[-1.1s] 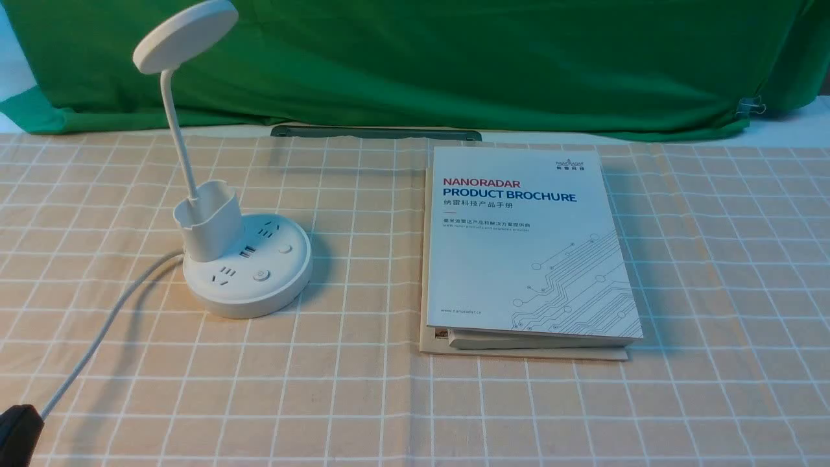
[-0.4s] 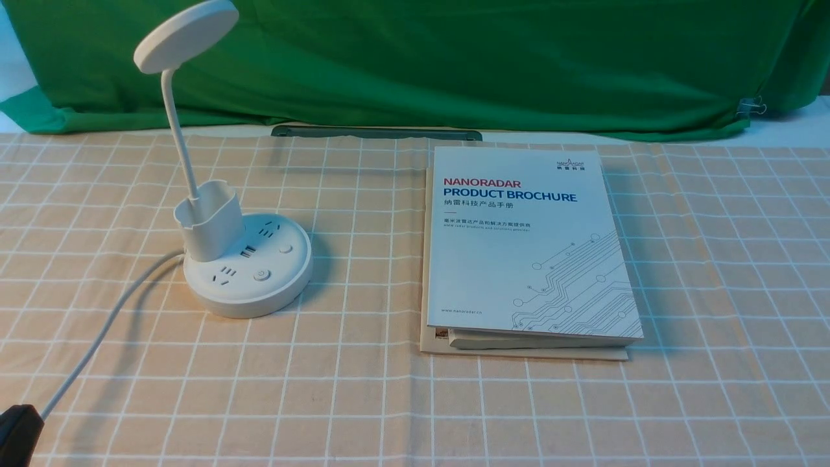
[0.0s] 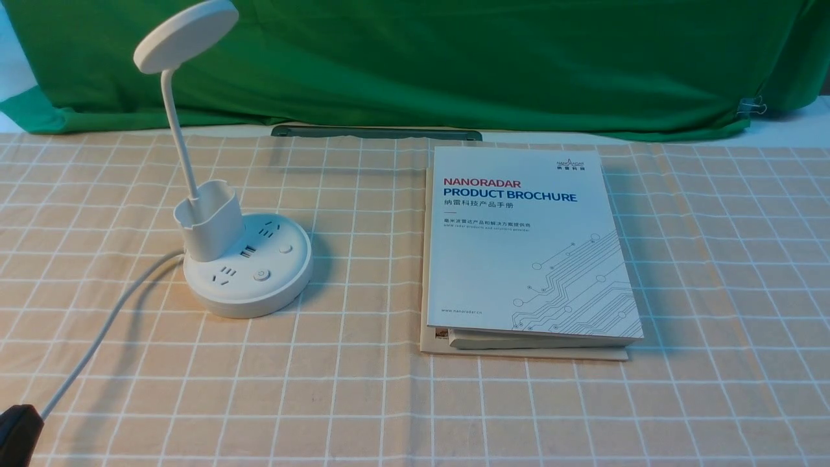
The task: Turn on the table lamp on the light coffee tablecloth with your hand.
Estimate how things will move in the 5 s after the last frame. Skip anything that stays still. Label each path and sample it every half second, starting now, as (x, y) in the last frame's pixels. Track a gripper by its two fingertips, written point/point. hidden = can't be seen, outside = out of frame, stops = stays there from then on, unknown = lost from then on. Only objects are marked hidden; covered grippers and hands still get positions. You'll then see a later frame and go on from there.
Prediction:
robot's left gripper: (36, 414)/(37, 414) outside outside outside (215, 297)/(215, 297) (298, 231)/(298, 231) (308, 231)/(308, 232) (307, 236)/(307, 236) (307, 242)/(307, 242) (311, 224)/(311, 224) (307, 229)/(307, 229)

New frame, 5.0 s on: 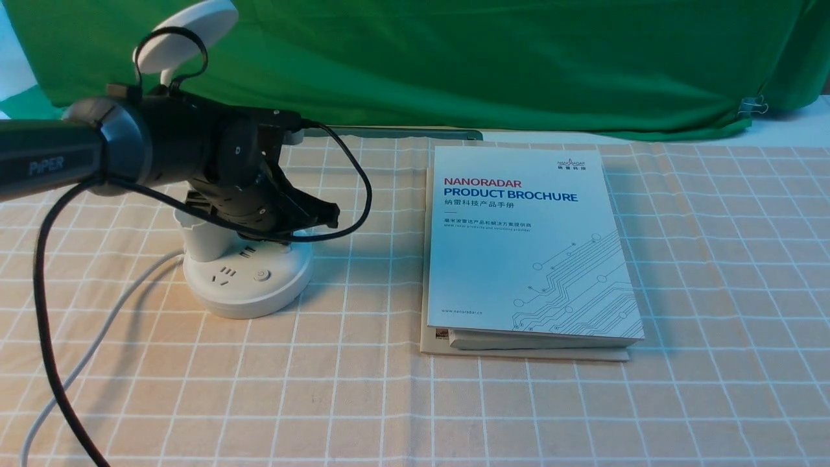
robot's left gripper: (306, 228)/(306, 228) (308, 228)/(309, 228) (310, 243)/(310, 243) (312, 195)/(312, 195) (231, 186)/(231, 186) (151, 165)/(152, 165) outside outside (26, 415)/(33, 415) stops

